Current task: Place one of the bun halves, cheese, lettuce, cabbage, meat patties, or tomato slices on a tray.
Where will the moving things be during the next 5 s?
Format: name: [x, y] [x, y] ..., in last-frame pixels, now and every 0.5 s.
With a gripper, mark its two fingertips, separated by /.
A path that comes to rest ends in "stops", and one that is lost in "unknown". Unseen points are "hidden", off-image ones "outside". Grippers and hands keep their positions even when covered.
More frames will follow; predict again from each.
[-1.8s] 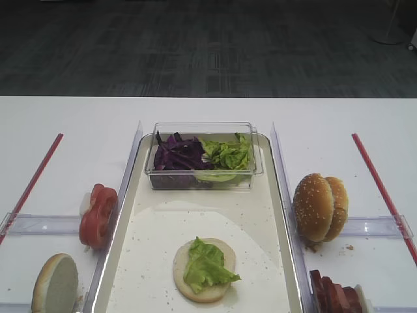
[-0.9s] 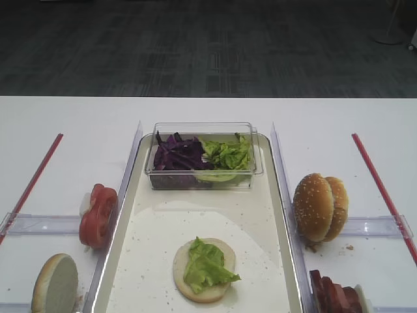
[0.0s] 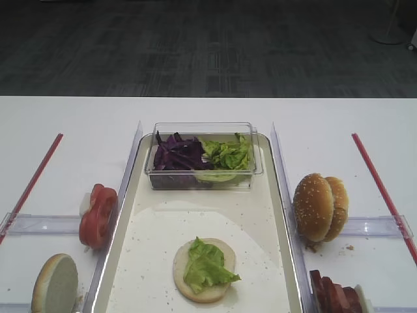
robot's left gripper: outside outside outside outside outside outside/[11, 180] outside/[36, 179] [60, 184]/[101, 186] [75, 196]/[118, 194] [85, 201]/[126, 197] [96, 205]/[135, 201]

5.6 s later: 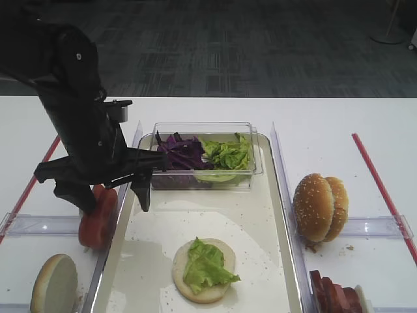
red tomato slice: [102, 218] [102, 219] [103, 219] [102, 218] [101, 217] [99, 216] [94, 211] [88, 206] [114, 209] [171, 199] [199, 197]
robot's left gripper: [102, 212]/[140, 208] [102, 214]/[134, 212] [104, 214]/[126, 213] [106, 213]/[117, 213] [106, 213]/[110, 213] [102, 207]/[106, 207] [91, 196]/[95, 196] [85, 197]/[89, 198] [112, 202]/[116, 202] [175, 195]/[179, 194] [196, 192]/[200, 191]

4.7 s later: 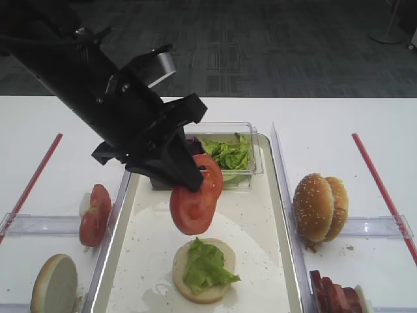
red tomato slice: [196, 194] [202, 200] [207, 209] [211, 231] [211, 248] [211, 251] [207, 260] [203, 269] [201, 273] stops
robot's left gripper: [194, 188]/[197, 187] [200, 191]/[203, 190] [205, 203]/[208, 202] [211, 227]/[214, 226] [209, 245]/[212, 244] [211, 246]/[214, 245] [205, 263]/[207, 262] [196, 265]/[217, 258] [191, 267]/[224, 256] [180, 256]/[212, 243] [180, 242]/[211, 230]

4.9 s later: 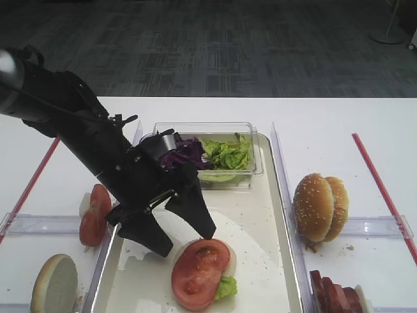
robot's left gripper: [177, 252]/[208, 239] [191, 190]/[222, 177] [184, 146]/[217, 134] [104, 154]/[139, 159] [93, 151]/[128, 158] [24, 137]/[61, 141] outside/[19, 135] outside outside outside outside

